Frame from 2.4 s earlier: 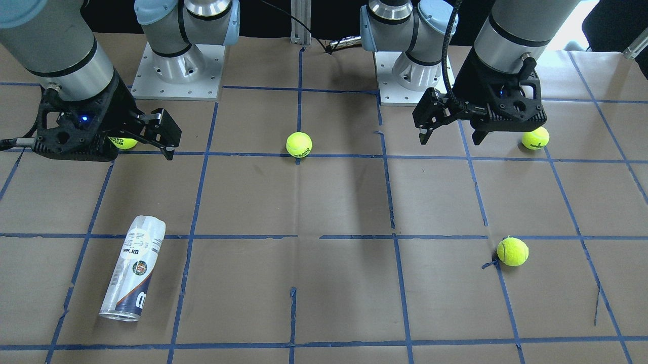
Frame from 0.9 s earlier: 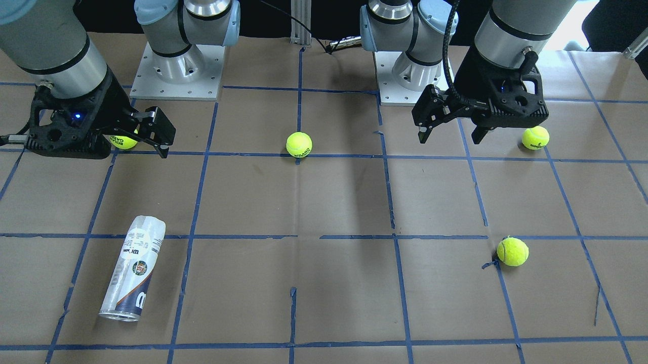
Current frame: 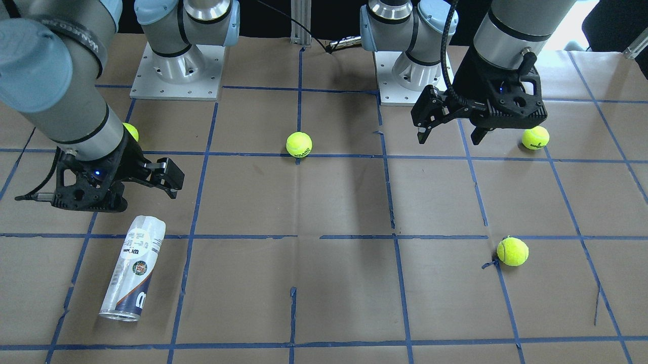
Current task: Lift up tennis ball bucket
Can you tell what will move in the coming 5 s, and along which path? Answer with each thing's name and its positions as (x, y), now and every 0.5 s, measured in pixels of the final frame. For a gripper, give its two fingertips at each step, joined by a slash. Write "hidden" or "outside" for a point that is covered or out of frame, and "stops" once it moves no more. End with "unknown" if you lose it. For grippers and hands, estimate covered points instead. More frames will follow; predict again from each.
clear tennis ball can with white label: (134, 268) (134, 268) (134, 268) (134, 268) (134, 268) (134, 268) (135, 268) (174, 267) (212, 267) (250, 266) (279, 278)
robot's right gripper: (174, 195)/(125, 193) (167, 227)/(122, 226) (158, 243)/(115, 243) (157, 256)/(115, 257) (158, 265)/(116, 268) (157, 267)/(116, 271) (153, 267)/(119, 270) (156, 263)/(122, 267) (214, 246)/(179, 260) (260, 246)/(235, 272) (291, 264)/(279, 295)

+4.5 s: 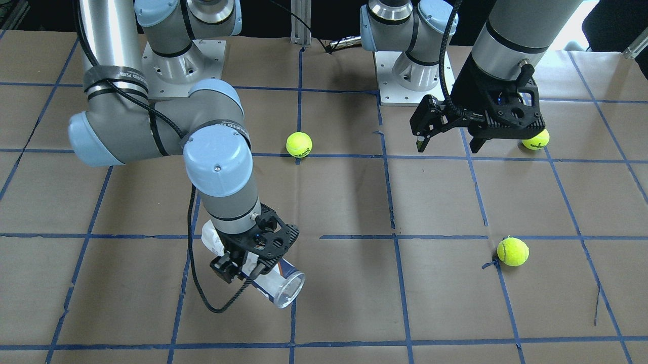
clear tennis ball can with white label: (253, 266) (281, 279) (285, 286) (286, 290) (296, 287) (301, 288) stops
robot's left gripper: (470, 150)/(421, 149) (471, 150)/(423, 149) (472, 148)/(423, 148) (473, 147)/(424, 146) (472, 150)/(424, 150) (474, 161)/(425, 161) (466, 164)/(418, 163) (443, 223)/(399, 221) (401, 289)/(364, 287) (359, 293)/(330, 292) (342, 293)/(321, 293)
robot's right gripper: (263, 247)/(239, 274) (292, 265)/(280, 296) (290, 274)/(285, 306) (290, 277)/(287, 308) (299, 273)/(297, 306) (305, 269)/(303, 307) (283, 267)/(273, 310) (216, 237)/(176, 276) (167, 183)/(113, 201) (171, 176)/(119, 179) (160, 177)/(107, 174)

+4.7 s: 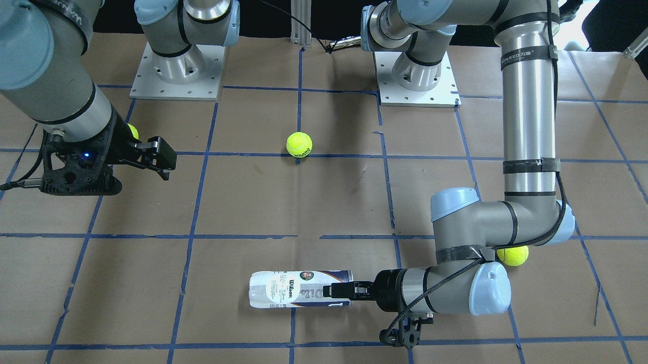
clear tennis ball can with white label: (301, 289) (302, 289) (306, 286) (319, 278) (343, 280) (368, 282) (361, 283) (351, 284) (354, 285) (359, 286) (362, 287)
robot's left gripper: (350, 292)/(325, 291) (338, 294)/(322, 294) (328, 292)/(325, 292) (321, 276)/(319, 276) (338, 262)/(336, 262) (352, 268)/(350, 268) (345, 271)/(343, 271) (334, 272)/(331, 270) (343, 274)/(323, 266) (399, 256)/(348, 241) (440, 200)/(388, 192)
robot's right gripper: (166, 176)/(114, 177) (159, 177)/(106, 174) stops

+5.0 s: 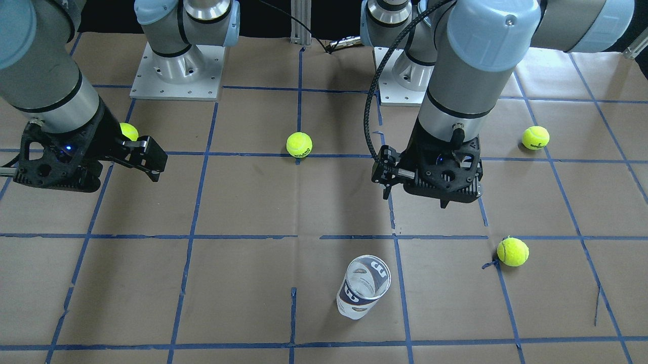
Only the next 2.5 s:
robot's left gripper: (438, 204)/(387, 196) (443, 158)/(393, 157) (446, 145)/(397, 145) (458, 152)/(410, 152) (461, 155)/(413, 155) (463, 153)/(415, 153)

